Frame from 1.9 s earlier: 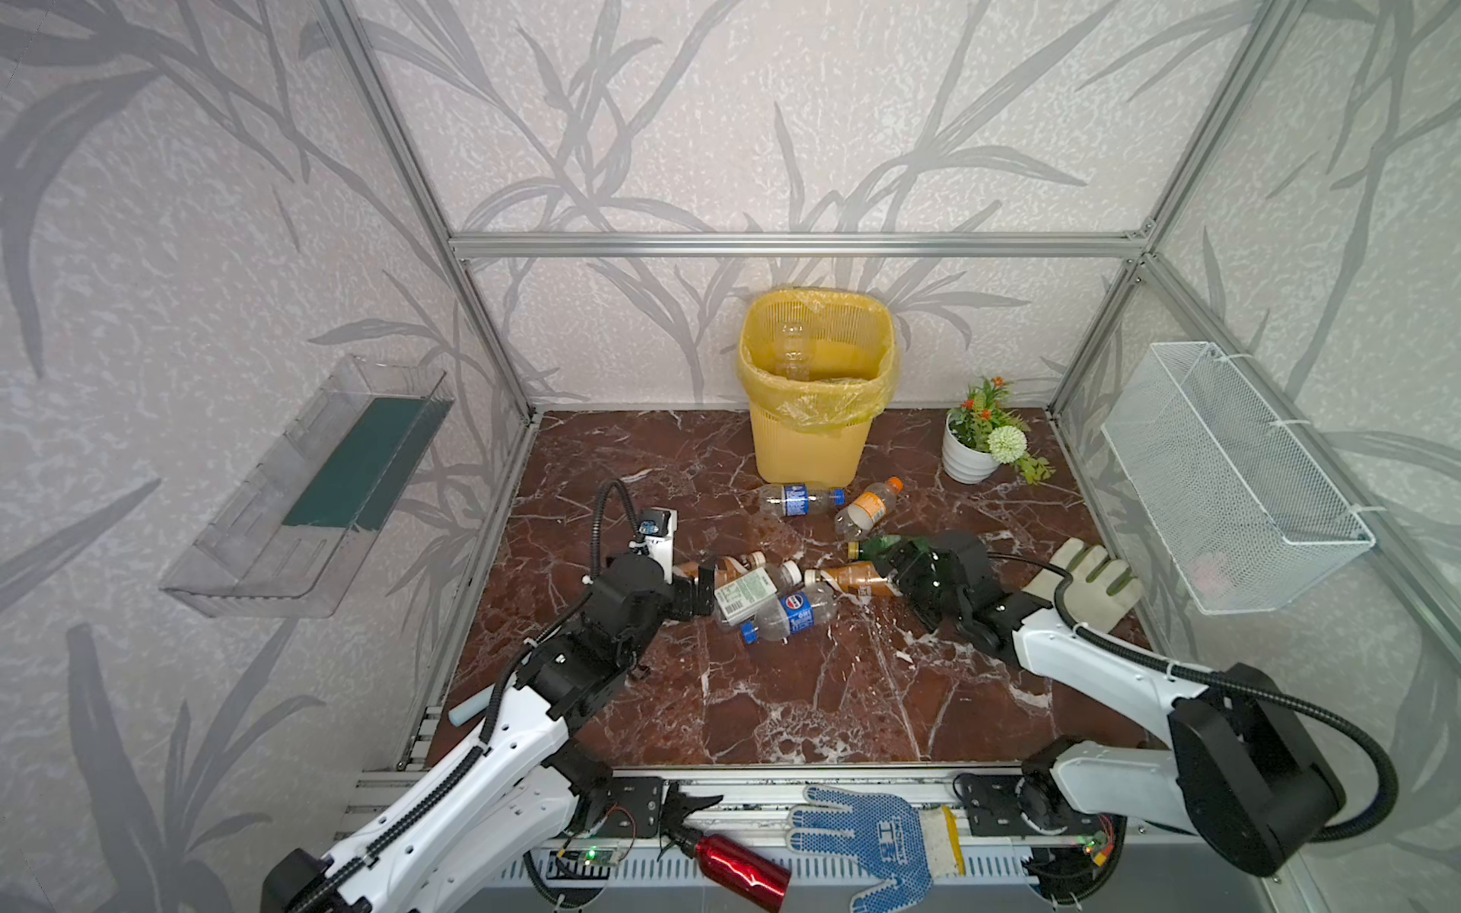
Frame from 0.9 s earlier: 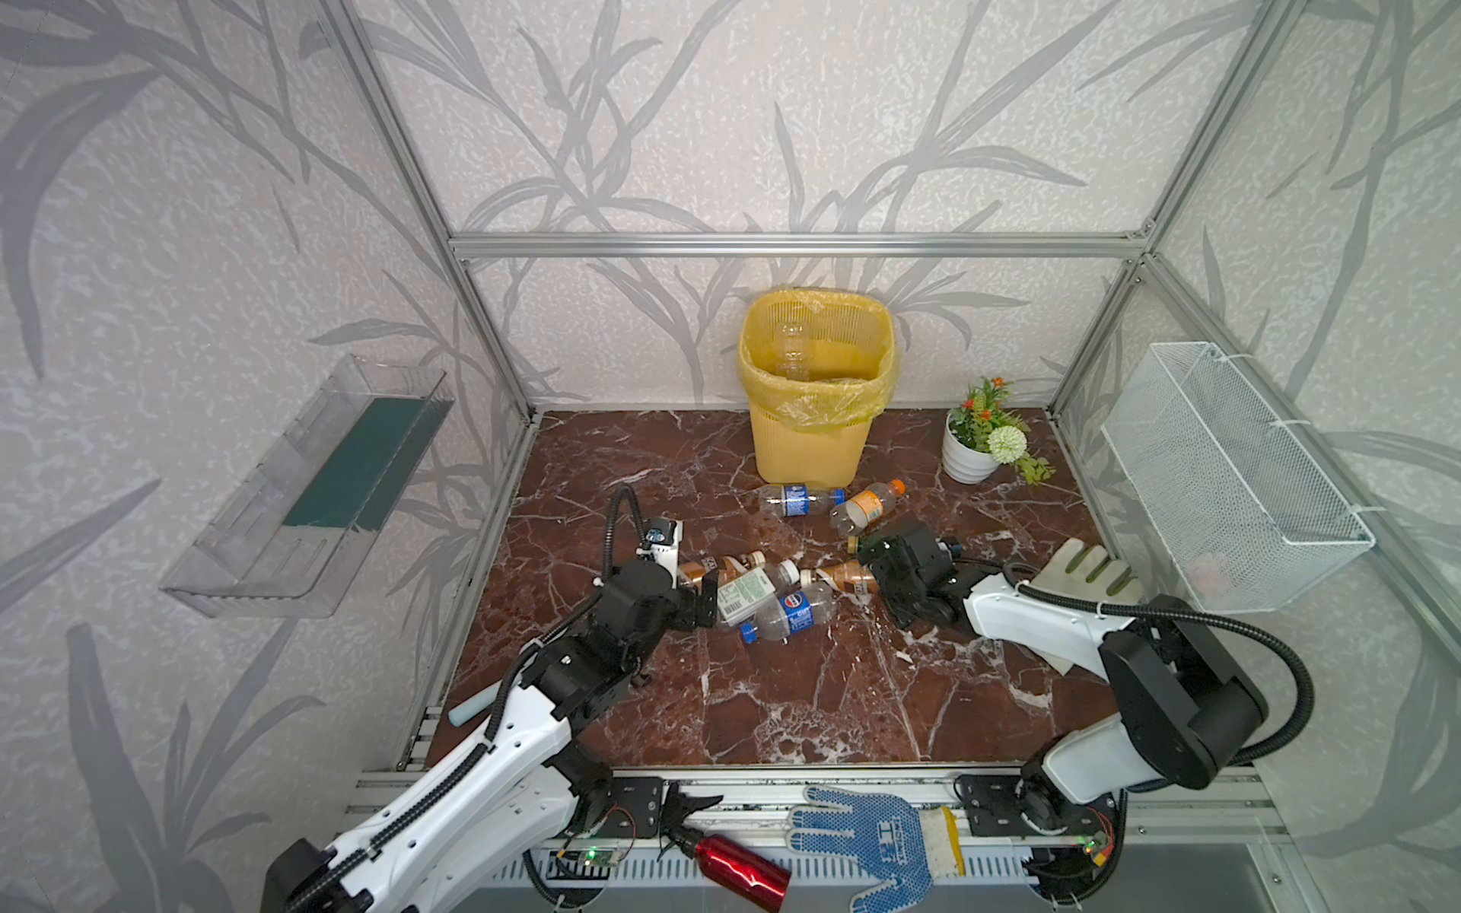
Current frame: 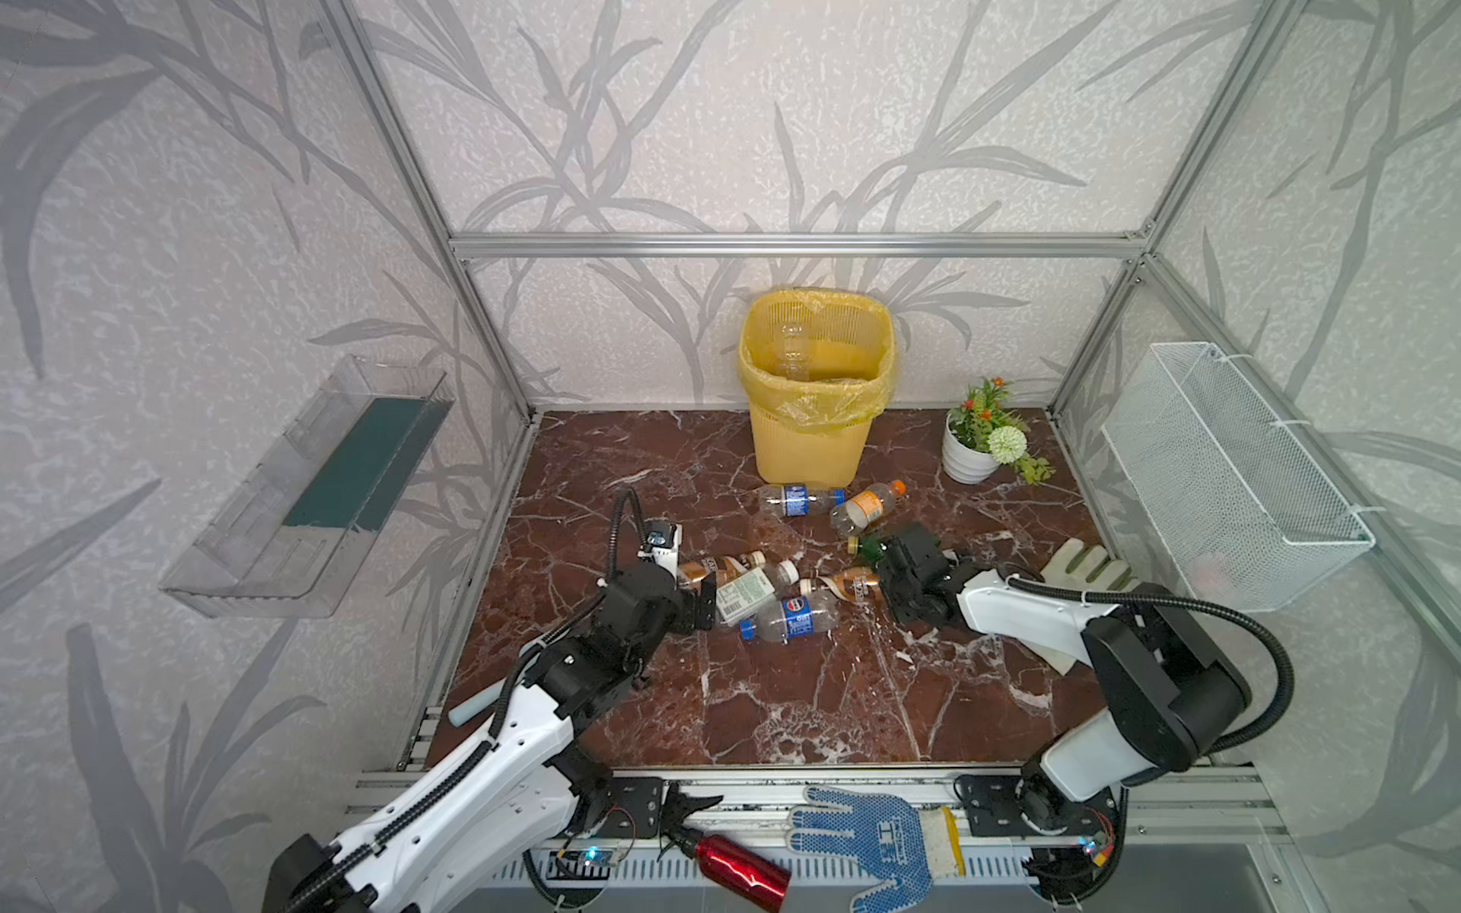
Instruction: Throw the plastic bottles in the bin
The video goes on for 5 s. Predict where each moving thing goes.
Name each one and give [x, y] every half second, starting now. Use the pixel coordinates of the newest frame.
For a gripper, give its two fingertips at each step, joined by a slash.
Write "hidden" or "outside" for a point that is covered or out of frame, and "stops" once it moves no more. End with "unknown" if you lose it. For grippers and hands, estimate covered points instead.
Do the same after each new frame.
brown coffee bottle: [863, 582] [877, 571] [905, 439] [963, 276] hidden hidden hidden hidden hidden hidden hidden
clear bottle with blue label: [790, 616] [790, 619] [790, 619] [790, 619] [790, 619] [790, 619] [792, 622] [797, 628] [815, 607] [764, 364] [783, 314]
left gripper: [678, 580]/[710, 573] [678, 580]/[710, 575] [684, 578]/[716, 575] [694, 575]/[726, 575] [692, 573]/[724, 571] [762, 601]/[790, 621] [785, 625]/[811, 646] [797, 642]/[822, 661] [803, 619]/[831, 627] [745, 378]/[786, 375] [769, 275]/[815, 268]
right gripper: [879, 564]/[881, 598] [893, 555]/[897, 584] [935, 414]/[933, 452] [1000, 240]/[972, 304] [913, 260]/[899, 317] [941, 377]/[940, 420] [965, 482]/[956, 514] [983, 556]/[967, 581] [987, 552]/[971, 577] [998, 551]/[981, 576] [1009, 553]/[992, 578]

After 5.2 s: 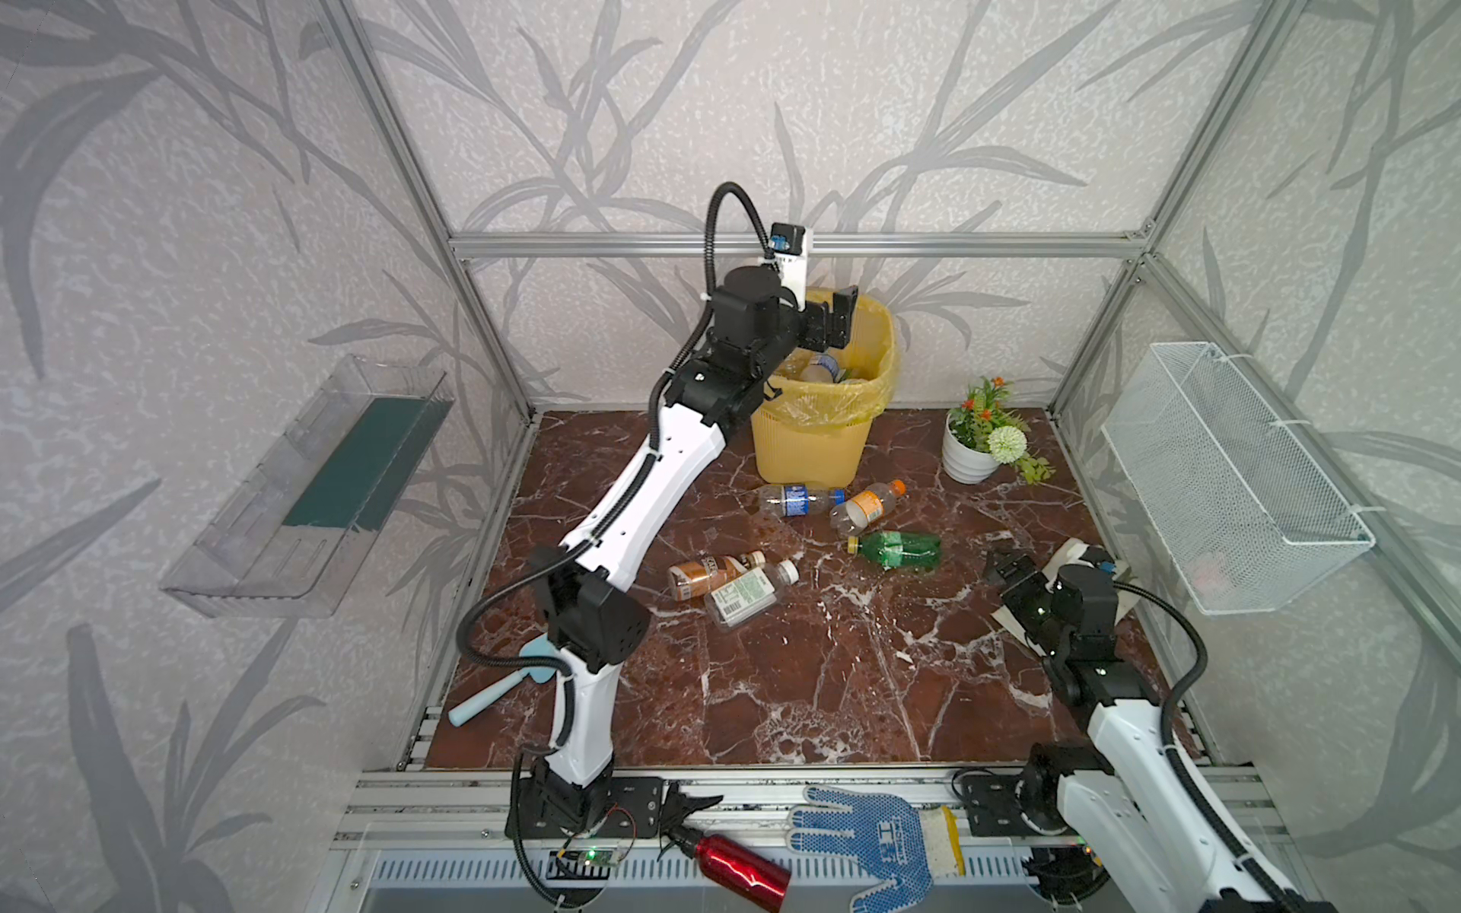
brown coffee bottle: [715, 573] [715, 573] [715, 573] [715, 573] [724, 566] [730, 553] [735, 539] [735, 532] [658, 338] [706, 283] [847, 378]
left gripper: [810, 294]/[854, 288] [703, 402]/[740, 395] [684, 537]/[713, 553] [698, 561]/[716, 587] [715, 550]/[724, 582] [723, 537]/[721, 567] [734, 524]/[722, 553] [740, 520]/[724, 548] [645, 344]/[658, 331] [675, 266]/[707, 240] [724, 273]/[784, 258]

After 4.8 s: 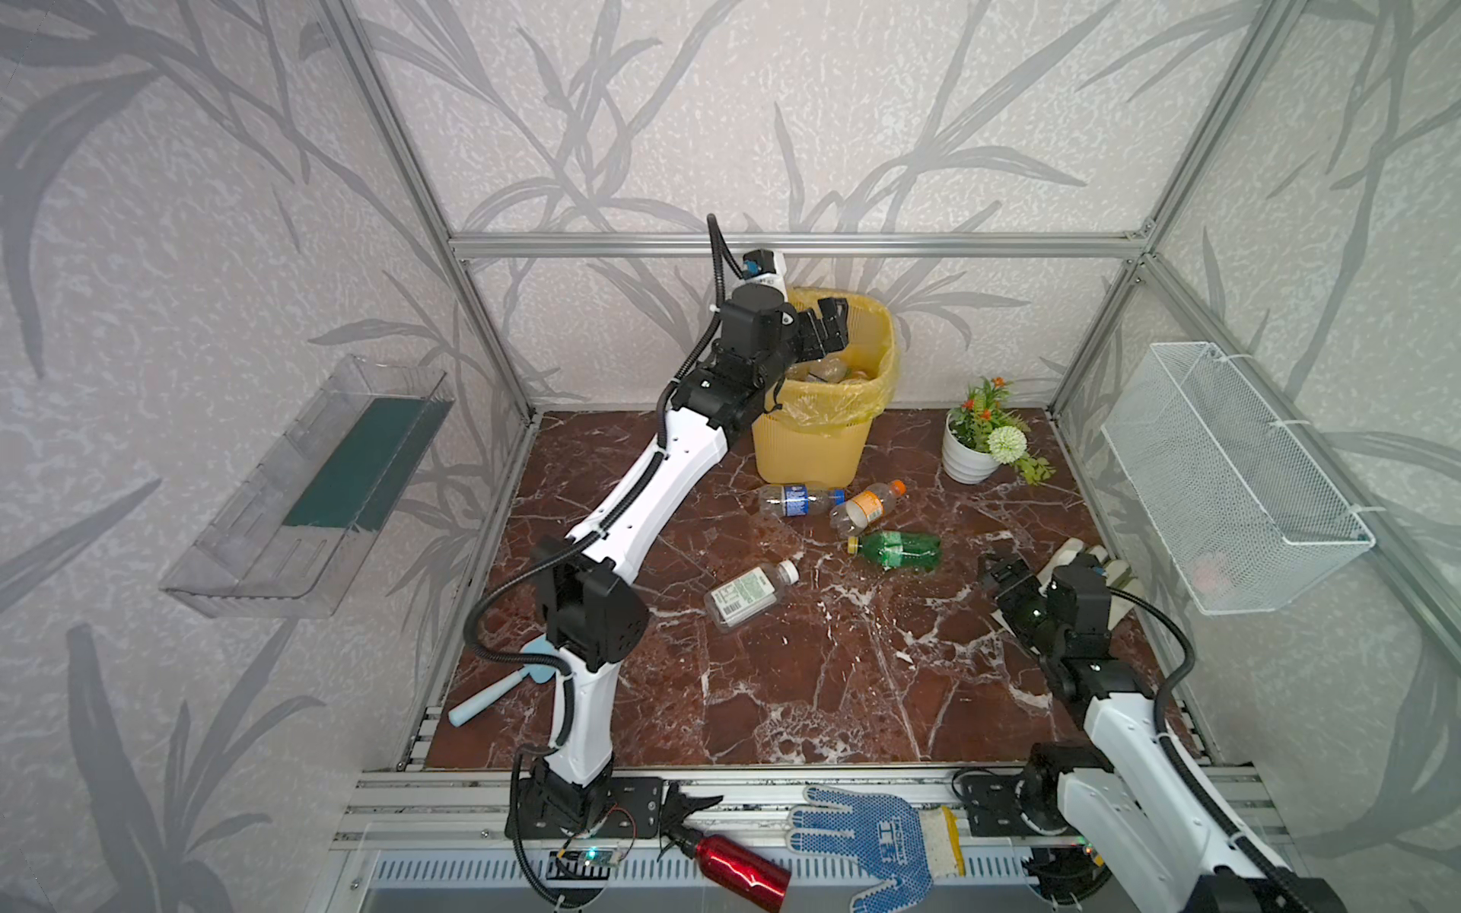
square clear bottle with white cap: [751, 593] [751, 593] [751, 593] [751, 593] [751, 593] [751, 593] [750, 517] [762, 385] [789, 270] [801, 366] [801, 367]
left gripper: [804, 308]/[840, 299] [692, 340]/[748, 328] [718, 519]/[748, 527] [742, 594]/[766, 620] [745, 586]/[767, 613] [746, 582]/[767, 609] [738, 516]/[766, 531] [745, 395]/[782, 398] [763, 261]/[814, 260] [749, 291]/[815, 291] [713, 458]/[750, 451]
right gripper: [1002, 557]/[984, 582] [983, 552]/[971, 580] [959, 546]/[954, 577] [964, 549]/[957, 579] [972, 559]/[962, 585] [978, 569]/[967, 594] [981, 571]/[969, 596] [982, 567]/[969, 592] [982, 561]/[968, 586] [978, 556]/[967, 583] [943, 542]/[942, 575]

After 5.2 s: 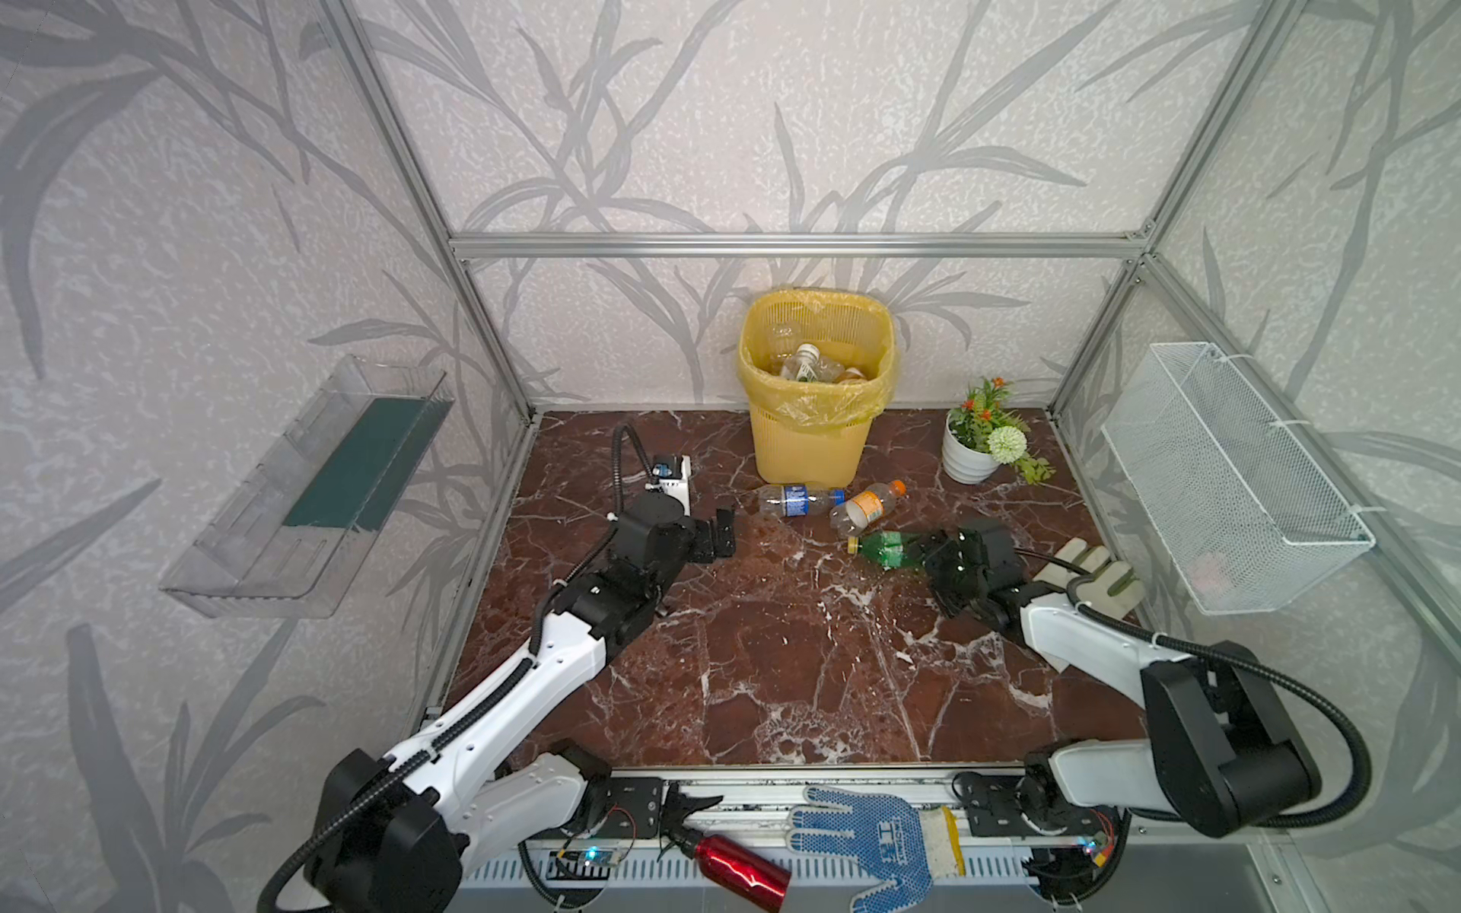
green bottle with yellow cap: [897, 550] [897, 550] [913, 543] [922, 543] [922, 543] [923, 545] [925, 549] [929, 541] [990, 382] [923, 259] [862, 351]
left gripper: [692, 514]/[726, 509] [673, 534]/[708, 530] [671, 532]/[705, 527] [671, 534]/[705, 530] [669, 536]/[704, 531] stops
right gripper: [922, 536]/[922, 571] [911, 530]/[911, 566] [927, 520]/[938, 555] [941, 514]/[952, 548] [920, 517]/[944, 550] [915, 520]/[944, 548] [914, 524]/[947, 544] [917, 515]/[953, 528] [981, 353]/[1003, 402] [912, 232]/[926, 288] [874, 253]/[886, 302]

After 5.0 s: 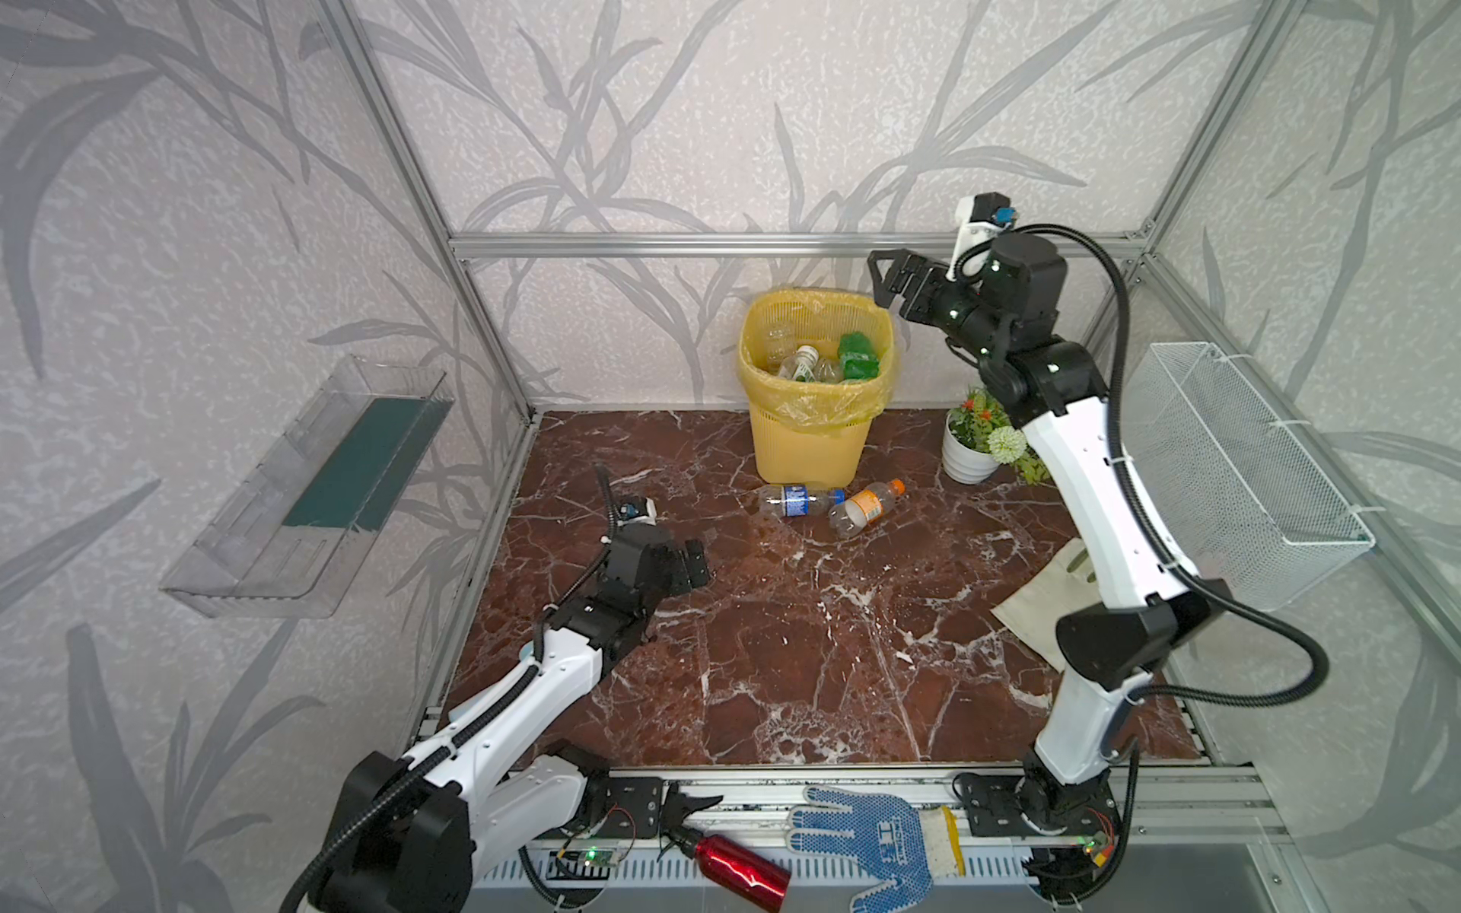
clear bottle with orange cap: [865, 507] [865, 507] hidden hidden hidden hidden [785, 607] [780, 607] [778, 606] [778, 603] [757, 444]
left gripper: [669, 543]/[696, 539] [746, 536]/[773, 544] [818, 532]/[845, 548] [870, 528]/[893, 549] [860, 529]/[883, 550] [821, 573]/[845, 590] [769, 615]/[796, 635] [766, 616]/[801, 635] [767, 606]/[803, 625] [767, 595]/[798, 615] [738, 468]/[772, 478]
right gripper: [872, 256]/[883, 304] [930, 412]/[931, 446] [966, 500]/[963, 528] [984, 541]/[979, 566] [988, 541]/[983, 566] [992, 535]/[988, 562] [989, 536]/[984, 563] stops

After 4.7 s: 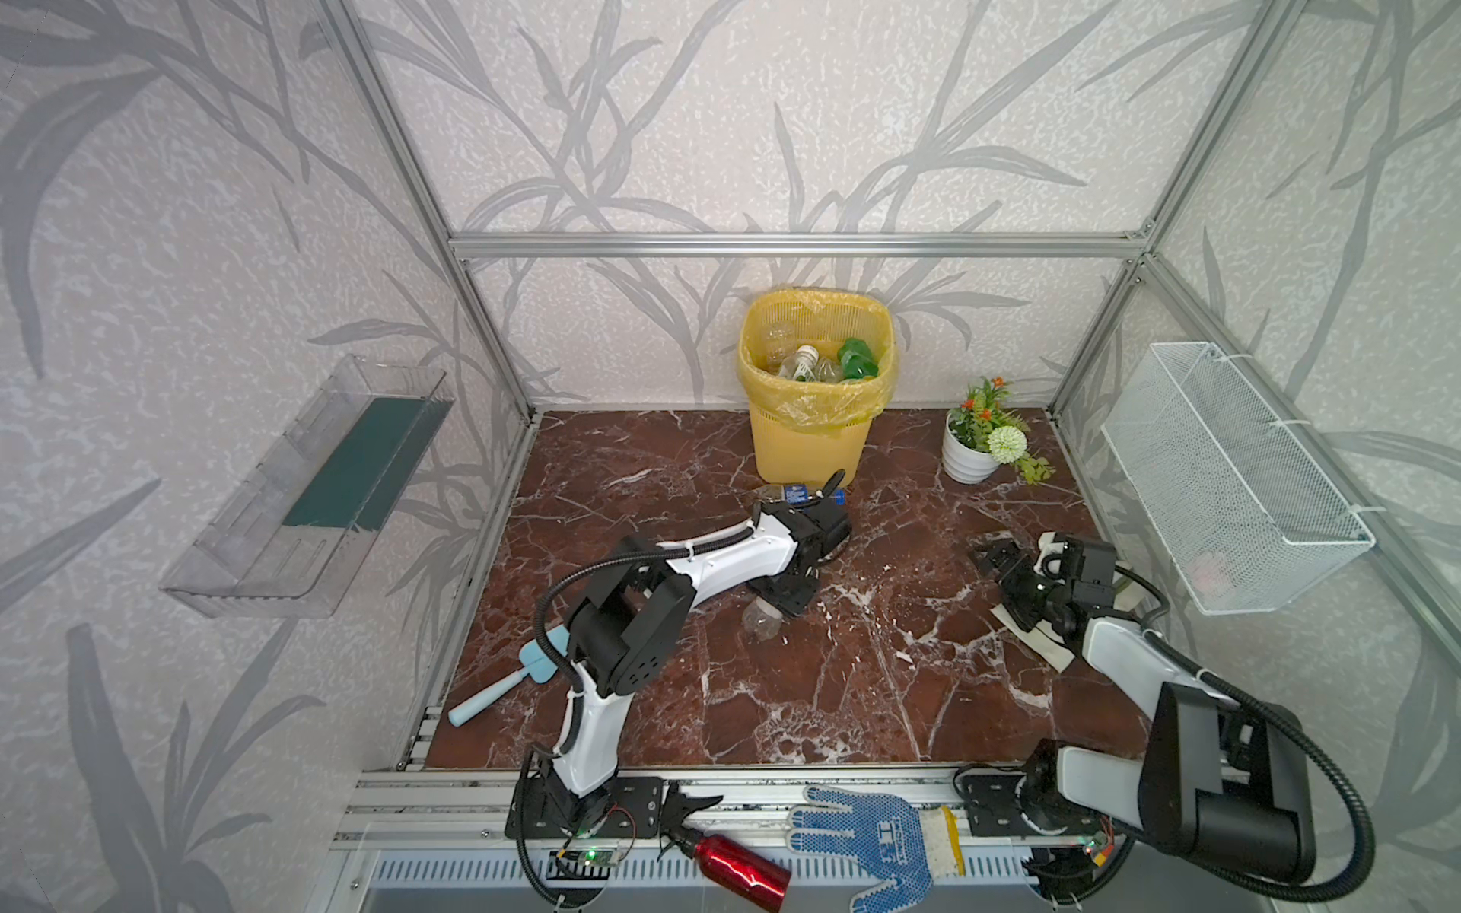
clear bottle with orange cap: [778, 603] [746, 365] [831, 299] [849, 327] stops
clear bottle with blue label: [801, 500] [801, 500] [801, 500] [801, 500] [801, 500] [801, 500] [801, 500] [801, 500] [813, 501] [828, 512] [842, 530]
left gripper: [767, 591]/[797, 612] [724, 406]/[760, 411] [813, 304]/[849, 299] [795, 341]/[840, 337] [710, 454]/[746, 452] [651, 580]/[683, 575] [667, 605]/[692, 607] [678, 607]/[703, 609] stops
right gripper: [982, 541]/[977, 566] [977, 539]/[975, 564] [982, 536]/[979, 564] [983, 528]/[978, 555] [947, 516]/[938, 541] [861, 493]/[851, 518] [808, 486]/[806, 516] [795, 484]/[798, 516] [794, 488]/[807, 519] [810, 501]/[825, 532] [827, 518]/[845, 546]

